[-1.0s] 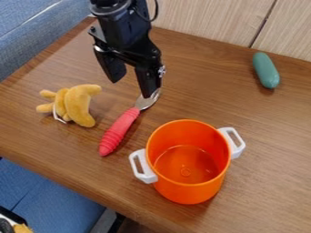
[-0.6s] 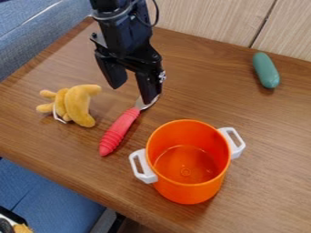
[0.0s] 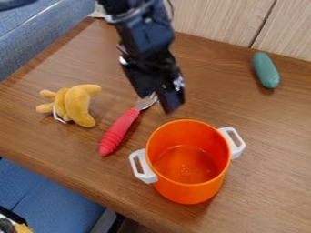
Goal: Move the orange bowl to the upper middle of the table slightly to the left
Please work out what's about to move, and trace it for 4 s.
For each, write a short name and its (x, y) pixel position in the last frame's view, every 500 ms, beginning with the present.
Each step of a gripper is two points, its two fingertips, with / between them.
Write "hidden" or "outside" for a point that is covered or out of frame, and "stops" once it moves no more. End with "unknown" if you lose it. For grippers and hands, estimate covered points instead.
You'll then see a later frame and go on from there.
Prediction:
orange pot with white handles: (188, 160) (188, 160) (190, 162) (191, 122) (193, 81) (191, 50) (188, 35) (187, 37) (186, 43)
black robot gripper: (147, 95)/(173, 109) (165, 121)/(185, 137) (173, 139)/(178, 144) (170, 103)/(176, 107) (168, 67)/(174, 70) (166, 41)/(171, 43) (165, 30)/(170, 31) (165, 34)/(170, 34) (162, 39)/(168, 39)

